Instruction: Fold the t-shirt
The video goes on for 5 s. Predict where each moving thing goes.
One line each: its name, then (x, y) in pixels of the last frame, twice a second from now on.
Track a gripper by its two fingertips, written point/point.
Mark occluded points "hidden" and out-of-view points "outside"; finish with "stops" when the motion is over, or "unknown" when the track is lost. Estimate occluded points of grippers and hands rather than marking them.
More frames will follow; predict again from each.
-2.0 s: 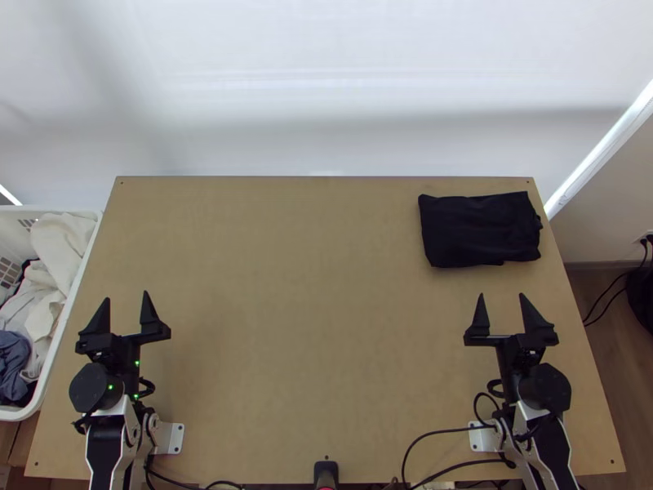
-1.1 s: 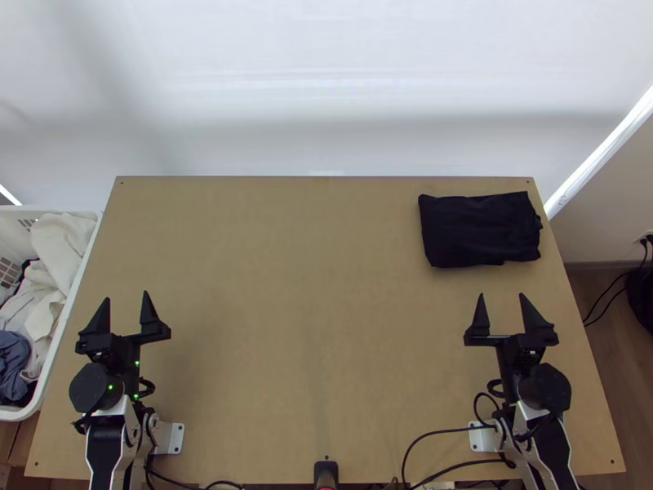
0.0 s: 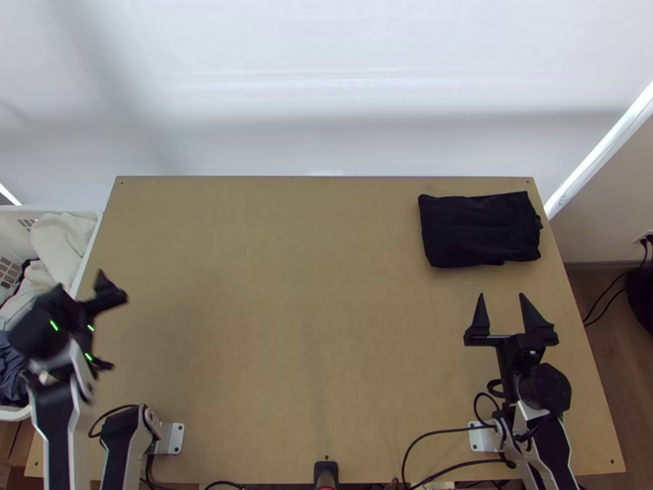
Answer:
cream printed t-shirt: (55, 263) (55, 263) (55, 263) (55, 264) (49, 265) (66, 259) (128, 243) (193, 247) (271, 259) (280, 267) (280, 267)
robot's left gripper: (83, 274)/(83, 274) (28, 281)/(28, 281) (34, 303)/(34, 303) (48, 306)/(48, 306) outside outside/(6, 149) (149, 149)/(197, 144) (306, 188)/(306, 188) (397, 222)/(397, 222) (386, 207)/(386, 207) (240, 224)/(240, 224)

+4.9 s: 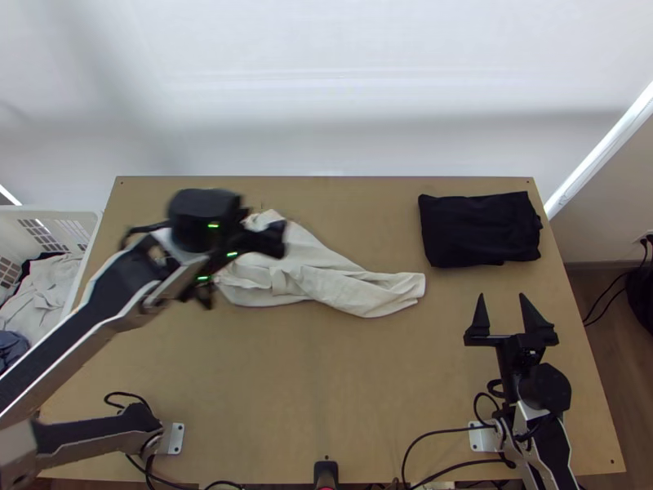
robot's left gripper: (266, 215)/(266, 215) (153, 257)/(153, 257) (142, 277)/(142, 277) (141, 267)/(141, 267) (144, 250)/(144, 250) (124, 247)/(124, 247) (89, 259)/(89, 259) (87, 256)/(87, 256) (87, 256)/(87, 256) (87, 253)/(87, 253) (95, 251)/(95, 251)
robot's right gripper: (502, 292)/(502, 292) (502, 292)/(502, 292) (496, 292)/(496, 292) (483, 296)/(483, 296) (428, 253)/(428, 253) (325, 240)/(325, 240) (255, 262)/(255, 262) (240, 277)/(240, 277) (231, 276)/(231, 276) (269, 287)/(269, 287) (326, 260)/(326, 260)

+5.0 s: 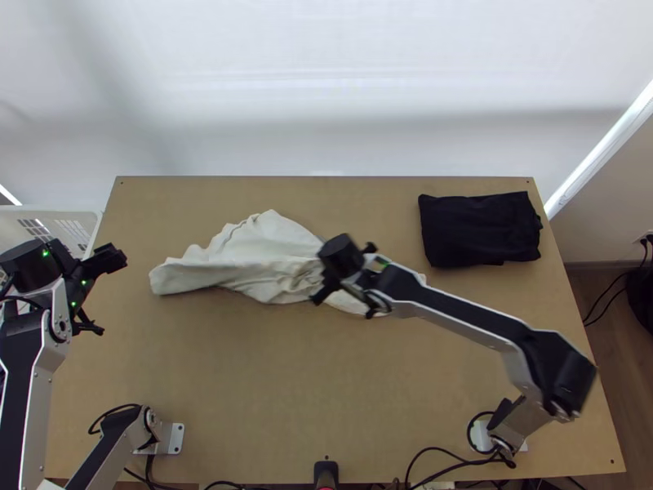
cream printed t-shirt: (283, 265) (293, 276) (301, 283) (302, 283) (303, 283) (303, 283) (303, 283) (303, 283) (303, 283) (307, 275) (316, 266)
robot's left gripper: (95, 251)/(95, 251) (100, 249)/(100, 249) (101, 248)/(101, 248) (103, 245)/(103, 245) (103, 243)/(103, 243) (104, 241)/(104, 241) (104, 240)/(104, 240) (105, 239)/(105, 239) (106, 240)/(106, 240) (113, 239)/(113, 239) (186, 252)/(186, 252)
robot's right gripper: (326, 260)/(326, 260) (373, 256)/(373, 256) (363, 229)/(363, 229) (344, 287)/(344, 287) (326, 308)/(326, 308) (313, 330)/(313, 330) (314, 337)/(314, 337) (313, 321)/(313, 321) (312, 316)/(312, 316) (305, 266)/(305, 266) (343, 212)/(343, 212)

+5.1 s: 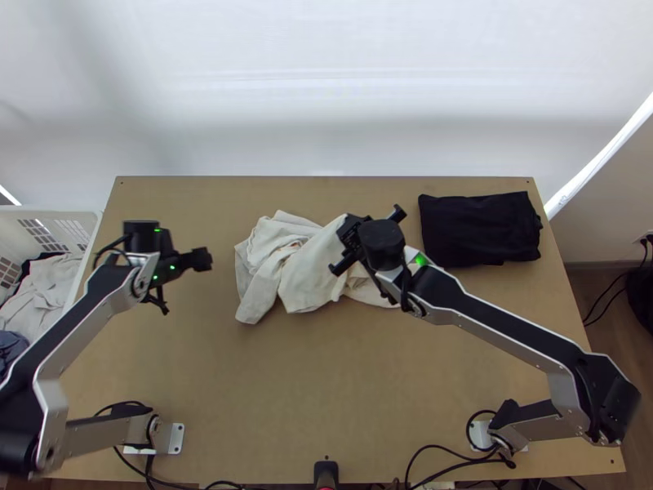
cream printed t-shirt: (318, 264) (319, 264) (320, 264) (321, 263) (321, 263) (322, 260) (313, 244) (295, 215) (305, 213) (307, 221) (309, 221)
robot's left gripper: (197, 258)/(197, 258) (232, 267)/(232, 267) (243, 264)/(243, 264) (258, 270)/(258, 270) (261, 271)/(261, 271) (258, 269)/(258, 269) (185, 197)/(185, 197) (117, 149)/(117, 149) (150, 189)/(150, 189) (165, 174)/(165, 174) (209, 237)/(209, 237)
robot's right gripper: (348, 209)/(348, 209) (355, 207)/(355, 207) (357, 208)/(357, 208) (357, 208)/(357, 208) (358, 210)/(358, 210) (359, 209)/(359, 209) (391, 168)/(391, 168) (438, 94)/(502, 81) (431, 127)/(492, 112) (437, 142)/(437, 142) (433, 143)/(433, 143)

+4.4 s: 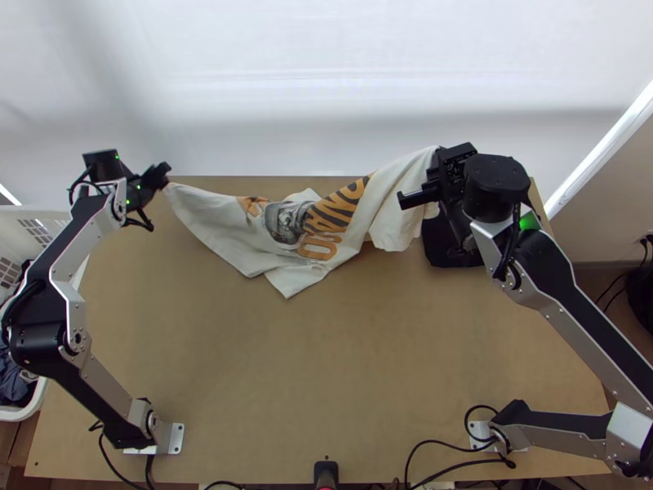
cream printed t-shirt: (307, 220) (309, 221) (310, 222) (311, 223) (311, 223) (311, 223) (311, 223) (313, 223) (321, 212) (318, 175) (318, 200)
robot's left gripper: (163, 177)/(163, 177) (198, 223)/(198, 223) (252, 285)/(252, 285) (277, 292)/(277, 292) (290, 292)/(290, 292) (289, 291)/(289, 291) (288, 295)/(288, 295) (292, 289)/(292, 289) (226, 197)/(226, 197) (126, 131)/(126, 131) outside
robot's right gripper: (438, 142)/(438, 142) (406, 153)/(461, 134) (431, 146)/(431, 146) (428, 152)/(428, 152) (427, 152)/(427, 152) (425, 153)/(425, 153) (420, 153)/(420, 153) (395, 162)/(447, 144) (454, 144)/(454, 144) (509, 111)/(527, 110) outside

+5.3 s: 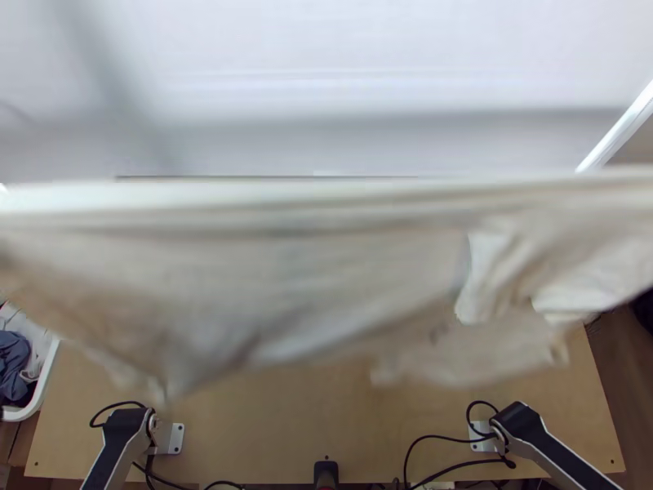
cream printed t-shirt: (321, 271) (321, 310) (320, 349) (315, 322) (309, 292) (309, 300) (309, 308) (309, 312) stops
robot's left gripper: outside (76, 286)/(110, 270) (158, 262)/(158, 262) (175, 227)/(175, 227) (167, 207)/(189, 190) (166, 225)/(195, 204) (162, 247)/(193, 227) (164, 275)/(195, 255) (178, 275)/(178, 275) (158, 261)/(158, 261) (150, 271)/(150, 271)
robot's right gripper: outside (530, 241)/(596, 232) (454, 228)/(490, 222) (435, 197)/(465, 197) (419, 175)/(456, 176) (413, 180)/(451, 184) (416, 228)/(453, 230) (420, 247)/(447, 249) (429, 264)/(429, 264) (451, 275)/(451, 275) (446, 354)/(446, 354)

